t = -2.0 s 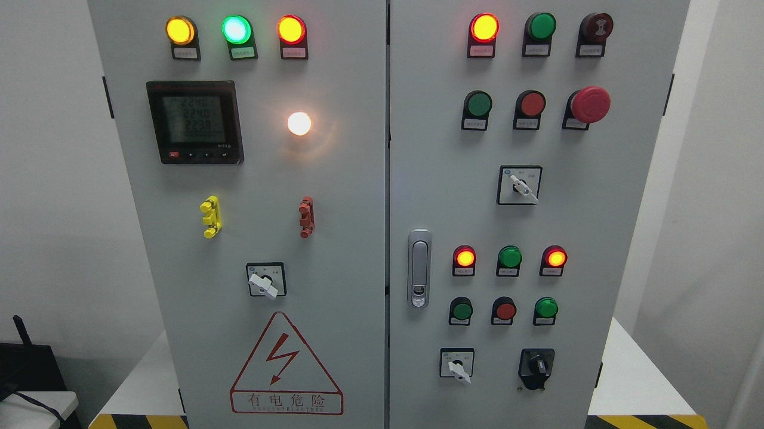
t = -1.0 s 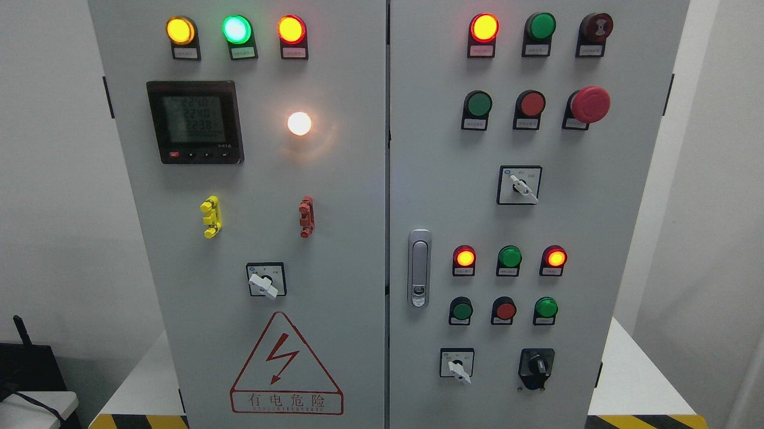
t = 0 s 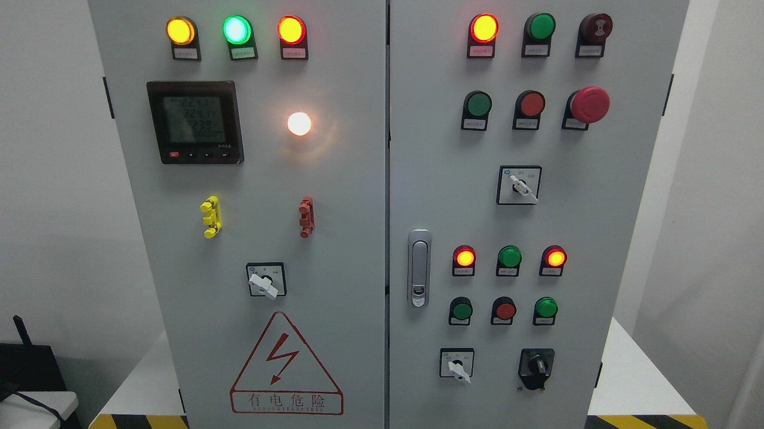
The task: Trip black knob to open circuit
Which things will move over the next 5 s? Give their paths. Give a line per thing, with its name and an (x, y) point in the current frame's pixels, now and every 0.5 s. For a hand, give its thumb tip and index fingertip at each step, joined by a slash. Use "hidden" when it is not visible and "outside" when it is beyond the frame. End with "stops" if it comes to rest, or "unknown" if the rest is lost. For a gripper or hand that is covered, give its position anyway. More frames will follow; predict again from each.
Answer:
five-fingered robot hand: outside outside outside outside outside outside (561, 428)/(593, 419) (555, 426)/(586, 412) (544, 414)/(571, 400) (538, 404)/(564, 391) (542, 402)/(567, 393)

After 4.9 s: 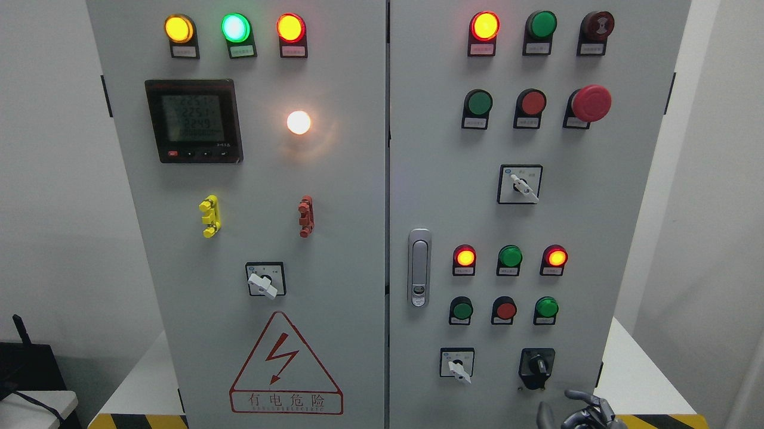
five-fingered robot hand: (542, 403)/(567, 393) (542, 400)/(565, 392) (543, 394)/(564, 387) (537, 390)/(557, 381) (531, 387)/(551, 378) (528, 384)/(547, 376) stops

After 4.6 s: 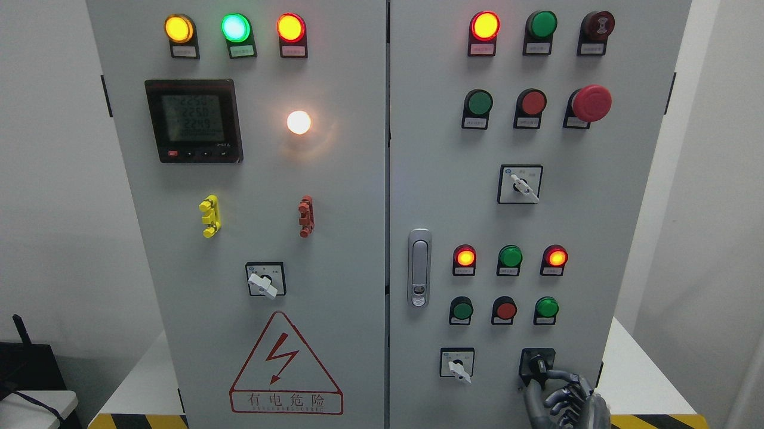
five-fingered robot hand: (532, 381)/(546, 373) (533, 381)/(546, 374) (534, 380)/(546, 374) (532, 379)/(546, 374) (530, 378)/(544, 374) (527, 375)/(542, 374) (525, 375)/(539, 374) stops

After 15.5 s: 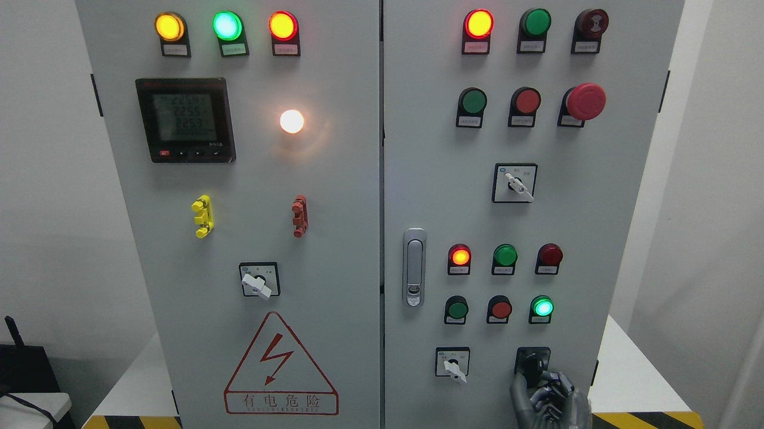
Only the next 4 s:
five-fingered robot hand: (519, 374)/(543, 375) (522, 375)/(543, 374) (525, 375)/(543, 374) (527, 375)/(543, 373) (528, 377)/(542, 368) (529, 386)/(545, 374) (534, 398)/(552, 385) (537, 424)/(558, 409) outside

